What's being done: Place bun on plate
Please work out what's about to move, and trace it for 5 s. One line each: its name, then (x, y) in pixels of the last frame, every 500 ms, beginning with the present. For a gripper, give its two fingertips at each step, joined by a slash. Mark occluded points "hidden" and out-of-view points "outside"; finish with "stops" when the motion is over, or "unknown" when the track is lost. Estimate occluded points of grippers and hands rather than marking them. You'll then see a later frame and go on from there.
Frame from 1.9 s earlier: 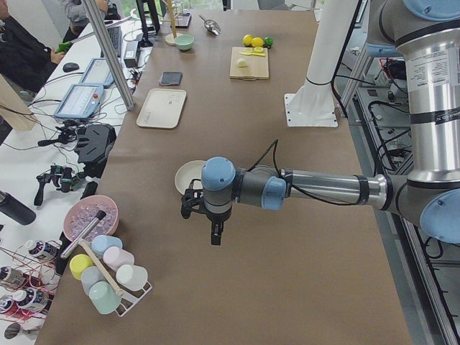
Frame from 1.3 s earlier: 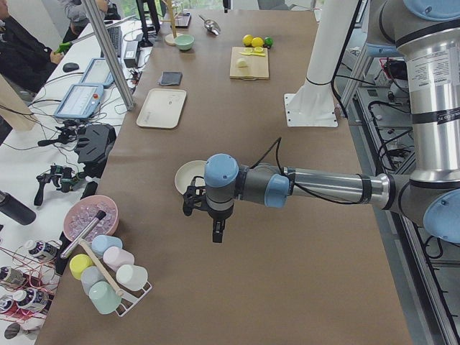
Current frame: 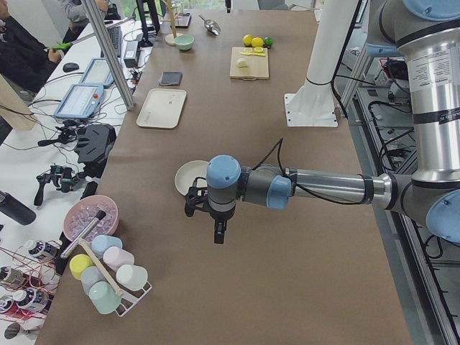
cream round plate: (197, 179) (197, 179) (197, 179) (197, 179) (197, 179) (197, 179) (197, 179) (196, 176) (200, 140) (209, 115) (220, 105)
robot's left gripper: (219, 239)/(223, 215) (219, 239)/(222, 215) (216, 237)/(220, 213) (204, 223)/(207, 201) (192, 214)/(195, 195) (194, 206)/(197, 190) (195, 199)/(195, 195) (194, 186)/(194, 185) (199, 149)/(199, 148) (213, 124)/(213, 123) (224, 117)/(224, 116)
robot's right gripper: (229, 12)/(227, 5) (229, 11)/(228, 5) (230, 11)/(229, 5) (231, 12)/(229, 6) (231, 12)/(230, 7) (231, 13)/(230, 8) (231, 13)/(230, 7) (229, 14)/(227, 9) (229, 21)/(227, 16) (235, 38)/(232, 32) (240, 54)/(238, 47)

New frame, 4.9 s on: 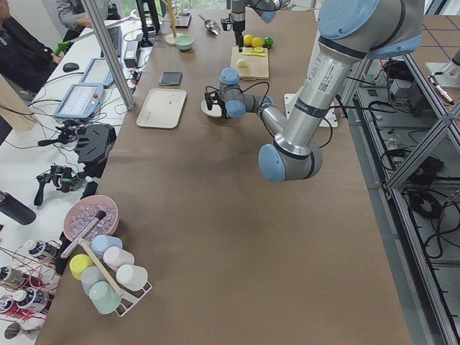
pale bun: (241, 63) (241, 63) (241, 63) (241, 63) (240, 63) (238, 63) (235, 65) (226, 81) (221, 92) (221, 98) (221, 104)
robot's left gripper: (223, 118)/(223, 117) (227, 116)/(226, 115) (228, 116)/(227, 114) (229, 120)/(226, 108) (228, 120)/(225, 106) (227, 119)/(224, 105) (216, 127)/(214, 112) (207, 153)/(207, 137) (203, 170)/(204, 154) stops
robot's right gripper: (239, 51)/(237, 44) (241, 59)/(238, 52) (241, 63)/(238, 55) (242, 64)/(239, 59) (242, 65)/(241, 62) (240, 65)/(239, 63) (233, 67)/(232, 65) (225, 85)/(224, 82) (220, 101)/(220, 98) (220, 104)/(220, 101) (221, 106)/(221, 98)

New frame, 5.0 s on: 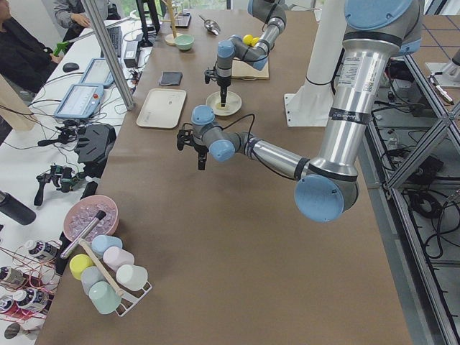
robot's left gripper: (202, 169)/(204, 153) (195, 175)/(198, 158) (180, 208)/(189, 189) (196, 247)/(205, 225) (201, 254)/(210, 230) (200, 252)/(209, 229) (198, 249)/(207, 226) (196, 244)/(206, 221) (199, 245)/(208, 222) (202, 247)/(211, 224) (208, 240)/(216, 216)
robot's right gripper: (221, 106)/(221, 98) (218, 84)/(219, 75) (216, 44)/(214, 36) (220, 19)/(216, 12) (227, 13)/(223, 7) (230, 14)/(227, 8) (232, 13)/(229, 8) (233, 12)/(230, 7) (233, 12)/(230, 7) stops

